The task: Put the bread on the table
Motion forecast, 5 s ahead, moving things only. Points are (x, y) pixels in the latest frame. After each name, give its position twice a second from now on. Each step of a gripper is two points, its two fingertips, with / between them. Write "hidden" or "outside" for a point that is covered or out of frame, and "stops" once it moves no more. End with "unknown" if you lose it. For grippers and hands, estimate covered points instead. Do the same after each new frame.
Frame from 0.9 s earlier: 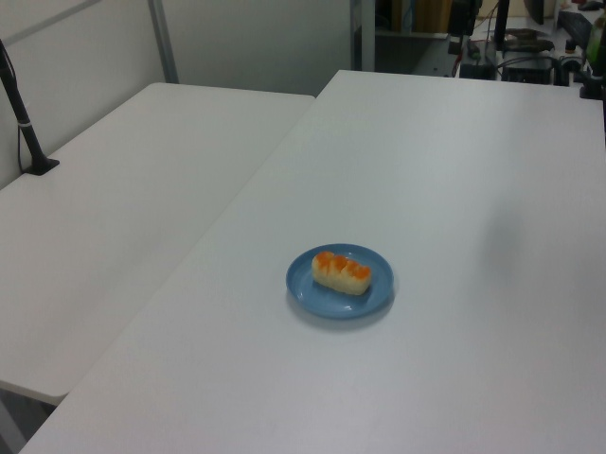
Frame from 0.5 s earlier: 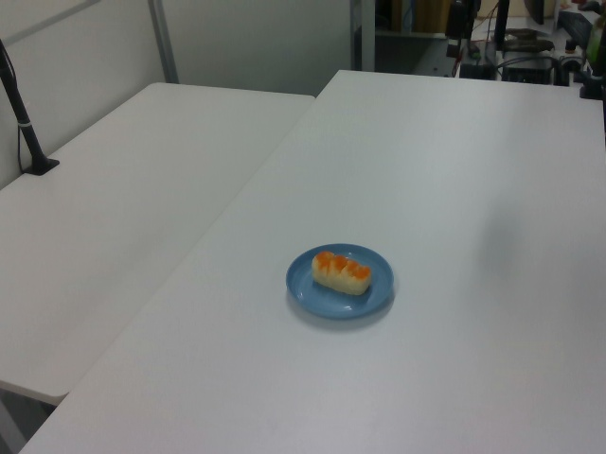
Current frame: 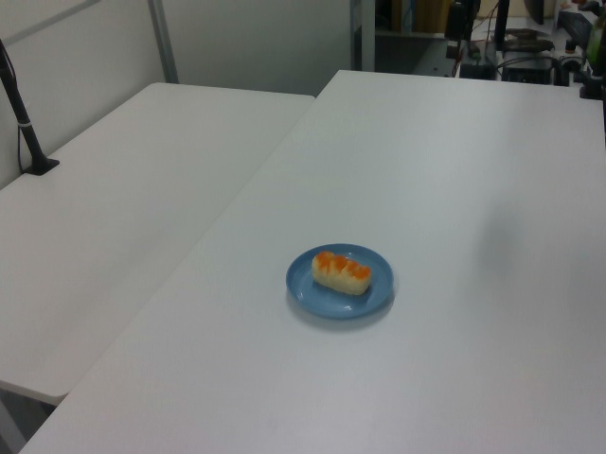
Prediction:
bread loaf with orange top: (341, 273) (341, 273) (341, 273) (341, 273) (341, 273) (341, 273) (341, 273) (341, 273) (341, 273) (340, 274) (334, 249)
gripper: (464, 40)/(452, 58) (463, 42)/(451, 60) (462, 46)/(450, 64) (460, 51)/(449, 69) (451, 68)/(436, 78) (413, 147)/(389, 161) (394, 205)/(371, 226) (373, 248)/(347, 270) (369, 254)/(345, 279) (360, 270)/(340, 292) (347, 261)/(342, 267)

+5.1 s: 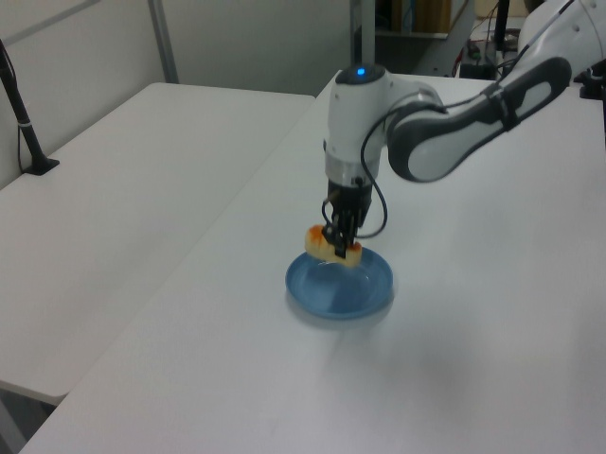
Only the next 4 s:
bread loaf with orange top: (333, 246) (341, 194) (356, 184) (366, 191) stops
gripper: (346, 253)/(341, 258) (351, 190)/(348, 195) (369, 180)/(367, 186) (378, 191)/(376, 197) (383, 179)/(378, 203) (401, 129)/(387, 150) (458, 41)/(440, 55) (469, 32)/(454, 45) (462, 36)/(451, 51)

